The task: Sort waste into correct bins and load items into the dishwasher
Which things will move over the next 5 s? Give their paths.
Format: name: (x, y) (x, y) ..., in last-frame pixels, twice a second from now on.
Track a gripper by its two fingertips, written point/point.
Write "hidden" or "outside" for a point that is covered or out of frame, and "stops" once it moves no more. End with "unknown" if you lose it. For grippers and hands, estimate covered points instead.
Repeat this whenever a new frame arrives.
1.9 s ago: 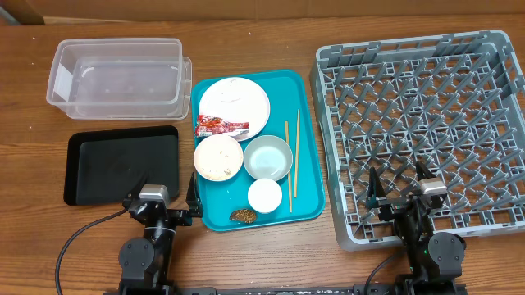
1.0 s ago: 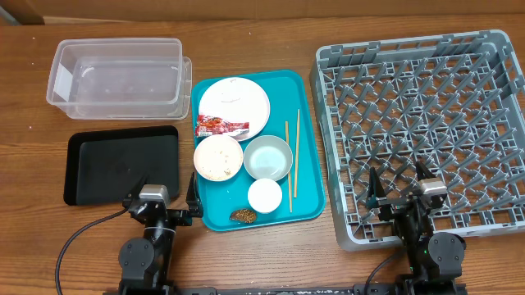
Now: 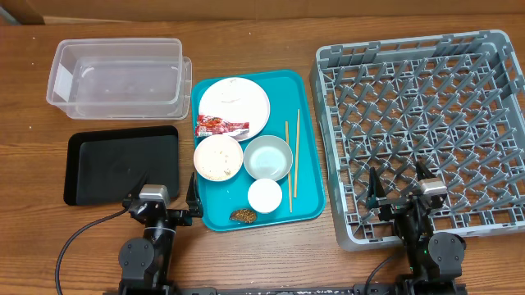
robot's left gripper: (150, 173)/(193, 174) (150, 173)/(193, 174) (150, 173)/(193, 174) (150, 173)/(193, 174) (161, 171)/(199, 173) (159, 152)/(199, 149) (154, 153)/(197, 150) (147, 158)/(192, 156) (172, 112)/(213, 109) (201, 91)/(236, 91) (220, 99)/(252, 101)
robot's right gripper: (373, 169)/(417, 163) (373, 169)/(417, 163) (373, 169)/(417, 163) (373, 168)/(417, 163) (375, 167)/(417, 163) (386, 167)/(429, 170) (383, 158)/(425, 165) (383, 144)/(428, 153) stops

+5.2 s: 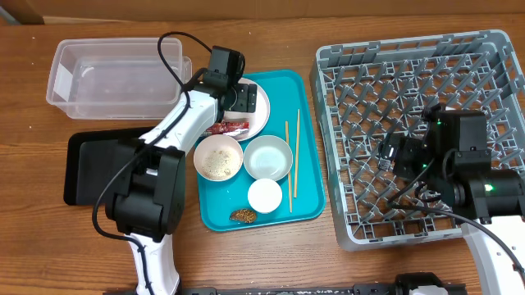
robot's left gripper: (218, 94)/(250, 97) (220, 96)/(245, 98) (227, 97)/(237, 98) (232, 99)/(232, 99) (206, 61)/(206, 61) (141, 70)/(154, 67) (159, 93)/(186, 88) (197, 140)/(232, 128) (198, 140)/(230, 122) (200, 146)/(230, 128) (199, 136)/(227, 117)

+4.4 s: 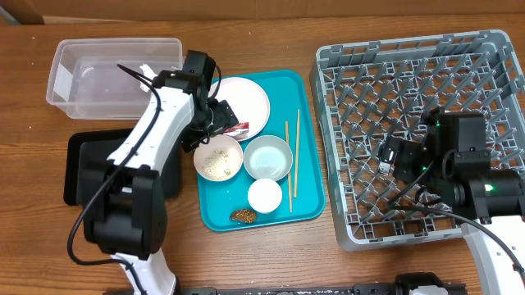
red wrapper: (221, 127) (221, 125) (220, 124) (217, 122) (217, 123) (175, 85) (133, 83) (127, 87) (126, 92) (130, 95) (133, 98)
robot's left gripper: (199, 145)/(229, 127) (199, 136)/(227, 117) (200, 138)/(227, 119) (211, 122)/(222, 114) (219, 119)/(219, 119) (168, 77)/(168, 76) (114, 84)/(114, 84) (115, 90)/(116, 90) (113, 94)/(119, 89) (105, 101)/(128, 87) (146, 85)/(173, 76)

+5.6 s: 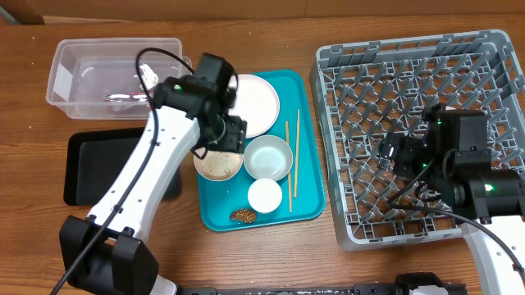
white cup: (265, 196) (265, 196) (265, 196) (267, 196) (271, 192) (275, 152) (271, 141) (283, 133) (297, 117) (288, 95) (284, 92)
robot's left gripper: (211, 145)/(241, 147) (236, 175)/(266, 185) (242, 195)/(257, 200) (251, 196)/(251, 196) (262, 184)/(262, 184) (259, 150)/(259, 150) (258, 140)/(258, 140) (268, 134)/(269, 134) (282, 125)/(282, 125) (264, 90)/(264, 90) (268, 91)/(268, 91)
robot's right gripper: (381, 146)/(425, 156) (381, 147)/(425, 157) (381, 150)/(425, 159) (381, 150)/(425, 160) (381, 151)/(425, 160) (381, 151)/(425, 160) (381, 151)/(425, 160) (381, 151)/(425, 160) (382, 124)/(426, 132) (343, 101)/(376, 98) (321, 118)/(328, 95)

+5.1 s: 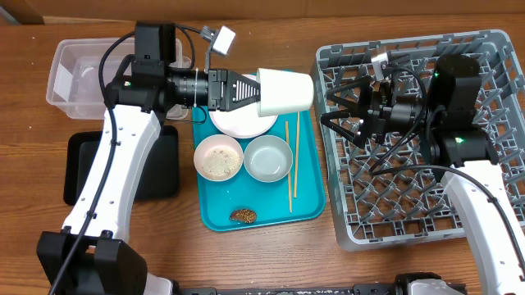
white cup: (285, 93) (302, 97) (317, 100) (321, 102) (328, 105) (329, 104) (331, 103) (330, 104) (328, 106) (356, 107) (456, 123)
robot's left gripper: (269, 92)/(269, 92) (292, 101)/(292, 101) (299, 96)/(299, 96) (303, 99)/(303, 99) (310, 103)/(311, 103) (311, 99)/(311, 99) (313, 99)/(313, 99) (313, 98)/(313, 98) (292, 106)/(307, 106) (186, 115)/(215, 107) (161, 117)/(193, 108)
robot's right gripper: (322, 119)/(327, 94) (322, 119)/(326, 93) (324, 119)/(325, 97) (327, 121)/(325, 97) (328, 122)/(325, 99) (329, 120)/(326, 98) (329, 122)/(326, 97) (329, 120)/(326, 98) (325, 117)/(325, 102) (337, 118)/(354, 120) (479, 104)/(509, 121)

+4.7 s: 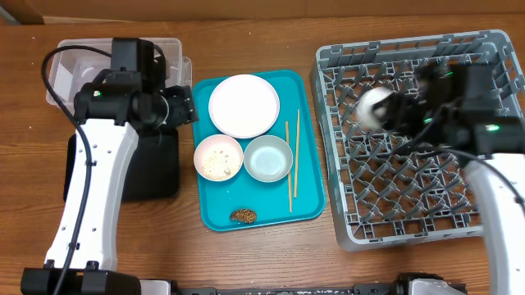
white cup: (376, 107) (510, 133) (509, 165) (504, 169) (505, 171) (506, 173) (503, 176) (500, 178) (500, 178) hidden hidden
robot's left gripper: (164, 118)/(195, 109) (161, 117)/(193, 108) (161, 117)/(193, 108) (161, 117)/(193, 108) (161, 117)/(193, 108) (161, 117)/(193, 108) (161, 117)/(193, 108) (159, 118)/(194, 108) (163, 120)/(199, 111) (198, 125)/(234, 125) (198, 136)/(233, 136)
robot's right gripper: (381, 109)/(405, 116) (511, 119)/outside (506, 153)/outside (498, 161)/(520, 181) (492, 166)/(515, 186) (497, 165)/(520, 186) (494, 161)/(523, 189) (477, 141)/(507, 176) (421, 108)/(453, 129) (367, 117)/(405, 124) (370, 118)/(411, 124)

